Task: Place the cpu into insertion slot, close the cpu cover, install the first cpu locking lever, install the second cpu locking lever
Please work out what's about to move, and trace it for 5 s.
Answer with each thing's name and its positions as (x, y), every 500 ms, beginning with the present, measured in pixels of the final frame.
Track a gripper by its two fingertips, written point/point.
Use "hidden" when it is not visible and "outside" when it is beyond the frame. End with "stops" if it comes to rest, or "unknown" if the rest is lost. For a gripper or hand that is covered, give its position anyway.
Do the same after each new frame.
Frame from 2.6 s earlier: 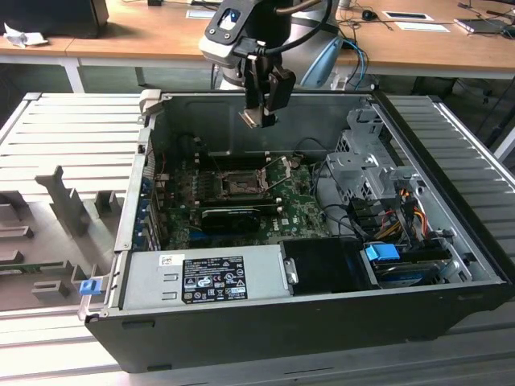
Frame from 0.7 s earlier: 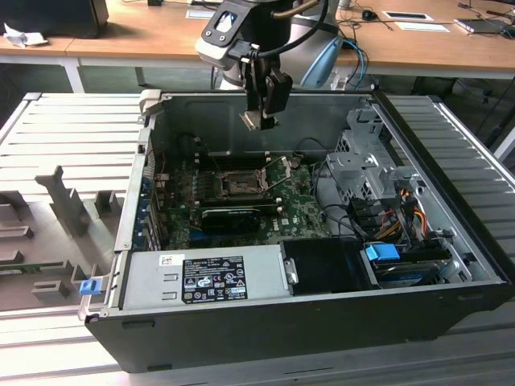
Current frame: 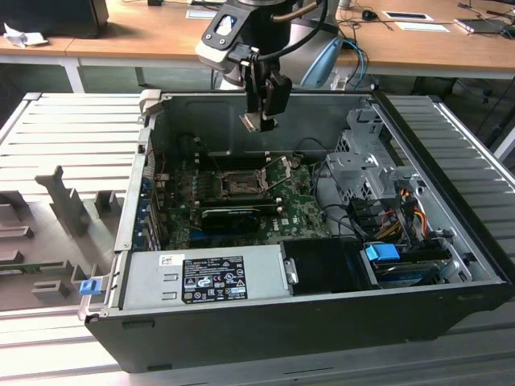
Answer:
silver CPU chip: (257, 121) (257, 122) (257, 122) (257, 123) (257, 123) (257, 123) (257, 123) (257, 124) (257, 125) (257, 127) (256, 132)
gripper: (265, 134)/(254, 118) (265, 135)/(254, 119) (265, 136)/(254, 120) (265, 136)/(254, 120) (265, 136)/(254, 120) (265, 136)/(254, 120) (265, 137)/(255, 121) (265, 137)/(255, 121) (264, 137)/(256, 121) (264, 141)/(256, 124) (263, 146)/(255, 129)

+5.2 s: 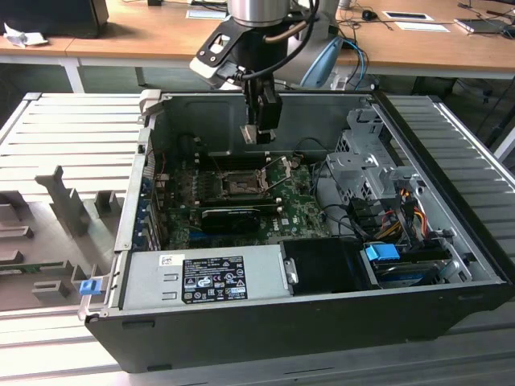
silver CPU chip: (256, 133) (256, 134) (256, 135) (255, 136) (255, 137) (255, 138) (255, 140) stops
gripper: (262, 146)/(255, 130) (262, 148)/(255, 131) (261, 148)/(255, 132) (261, 149)/(255, 133) (261, 150)/(255, 133) (261, 151)/(255, 134) (261, 152)/(255, 135) (260, 154)/(254, 138) stops

